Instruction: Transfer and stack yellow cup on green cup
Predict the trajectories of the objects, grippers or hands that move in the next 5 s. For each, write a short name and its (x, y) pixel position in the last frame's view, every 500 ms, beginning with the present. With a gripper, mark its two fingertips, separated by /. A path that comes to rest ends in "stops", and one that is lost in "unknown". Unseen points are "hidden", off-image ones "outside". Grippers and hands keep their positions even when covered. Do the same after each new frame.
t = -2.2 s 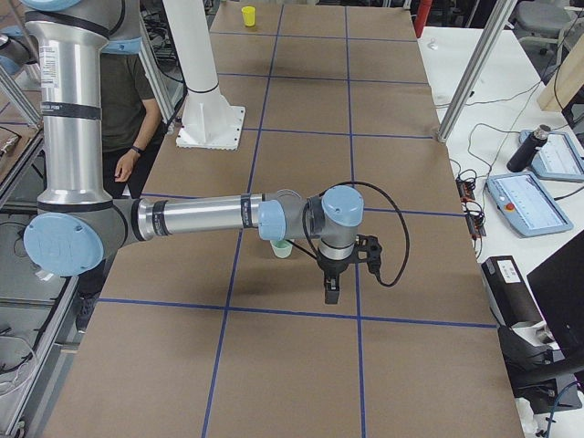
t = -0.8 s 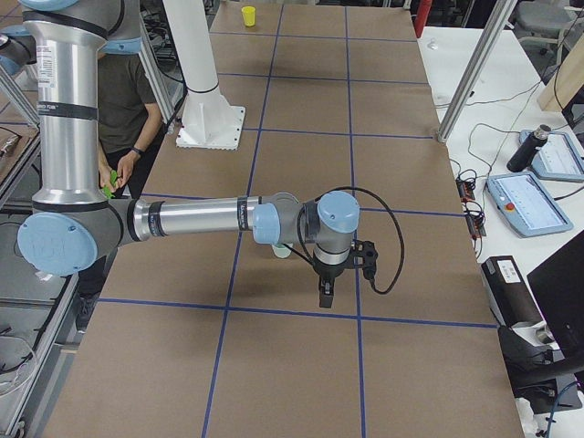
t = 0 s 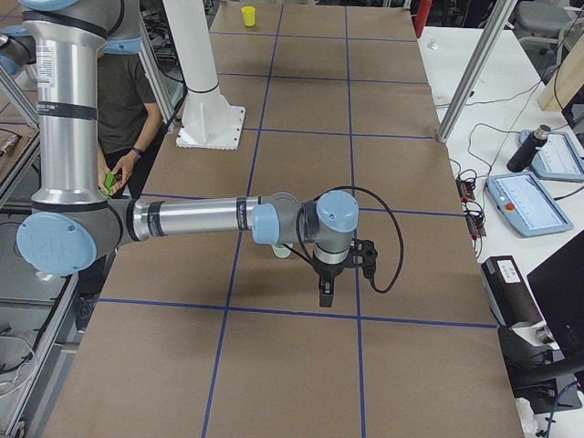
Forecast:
robot's left gripper: outside outside/(312, 1) outside/(317, 4) (314, 7)/(321, 14) (311, 11)/(322, 19) (293, 14)/(307, 21) (275, 8)/(290, 11) (261, 12)/(276, 12) (251, 15)/(265, 14) (245, 17)/(259, 16) (245, 15)/(258, 13)
robot's right gripper: (324, 272)/(324, 302) (324, 270)/(325, 300) (323, 271)/(322, 302) (324, 270)/(323, 300) (323, 267)/(323, 298) (323, 262)/(323, 292) (321, 257)/(323, 287) (317, 258)/(320, 287) (312, 265)/(316, 294) stops

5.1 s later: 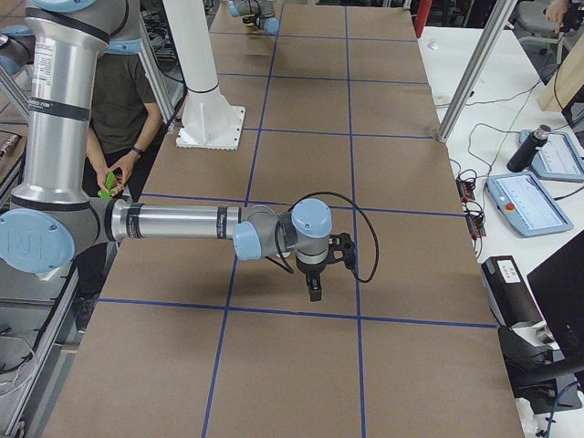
yellow cup: (248, 16) (248, 16) (248, 16) (248, 16) hidden hidden hidden (304, 11) (334, 36) (361, 62) hidden
robot's left gripper: (245, 15)/(258, 13) (244, 16)/(257, 14) (242, 15)/(255, 12) (240, 15)/(253, 12) (241, 8)/(251, 7) outside outside (300, 7)/(308, 13) (340, 22)/(347, 30) (366, 47)/(371, 56) (372, 90)/(371, 99)
robot's right gripper: (309, 266)/(314, 295) (308, 264)/(313, 293) (308, 262)/(314, 291) (309, 260)/(314, 289) (308, 260)/(314, 289) (310, 258)/(315, 287) (311, 257)/(316, 286) (313, 257)/(318, 286) (324, 256)/(330, 285) (338, 249)/(345, 277) (351, 231)/(357, 259)

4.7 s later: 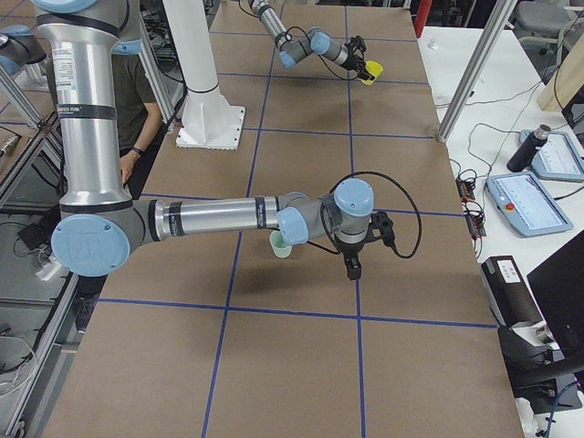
yellow cup: (370, 72) hidden hidden hidden (339, 126) (337, 125) (335, 123) stops
robot's left gripper: (370, 65)/(374, 74) (370, 100)/(367, 109) (356, 117)/(350, 123) (347, 123)/(339, 129) (344, 122)/(333, 128) (342, 120)/(329, 127) stops
robot's right gripper: (343, 246)/(351, 274) (356, 215)/(362, 243) (366, 162)/(369, 186) (360, 127)/(360, 147) (356, 118)/(356, 138) (350, 117)/(349, 136) (340, 113)/(340, 132) (337, 115)/(336, 133) (335, 117)/(335, 132) stops

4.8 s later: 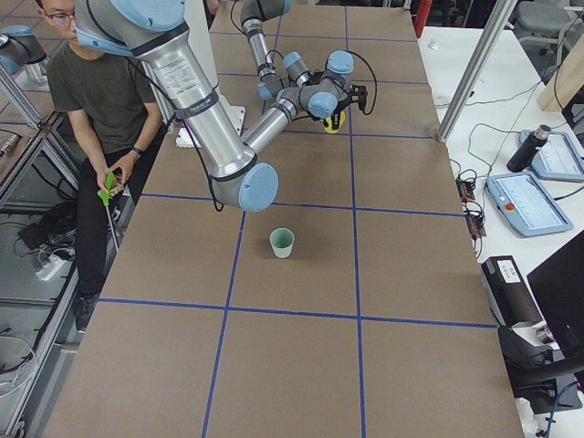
yellow cup: (334, 121) (333, 121) (335, 137) (338, 165) (337, 191) (314, 209) (296, 224) (293, 226) (288, 230) (283, 239) (282, 240)
robot's left gripper: (341, 118)/(328, 124) (340, 118)/(328, 125) (341, 112)/(324, 121) (339, 111)/(322, 119) (340, 110)/(326, 119) (346, 107)/(333, 117) (349, 105)/(336, 115) stops
robot's right gripper: (334, 119)/(334, 129) (334, 123)/(334, 124) (338, 121)/(338, 121) (346, 145)/(346, 146) (337, 197)/(337, 198) (311, 224)/(310, 225) (294, 229)/(294, 229) (291, 229)/(291, 230) (290, 232)/(289, 233) (289, 232)/(288, 235) (293, 221)/(290, 239)

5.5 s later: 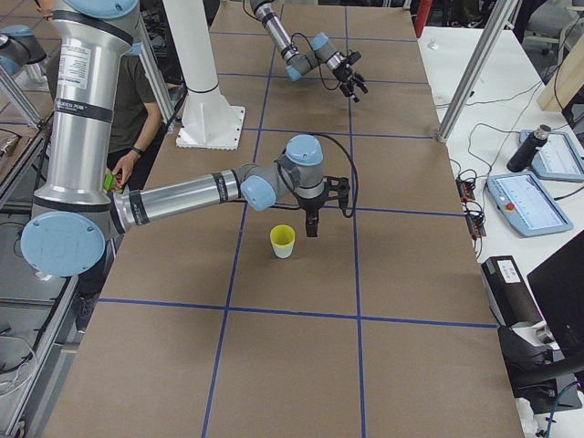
robot's left gripper: (367, 91)/(359, 100) (382, 65)/(377, 74) (380, 30)/(378, 37) (363, 12)/(355, 19) (337, 2)/(334, 8) outside/(327, 2) outside outside outside/(323, 0) outside outside/(317, 0)
robot's right gripper: (316, 210)/(315, 235) (345, 209)/(345, 234) (368, 217)/(370, 243) (375, 219)/(379, 246) (367, 227)/(370, 255) (360, 232)/(366, 261) (361, 233)/(366, 262) (357, 236)/(361, 266) (353, 234)/(357, 265) (339, 244)/(342, 274) (334, 247)/(336, 276)

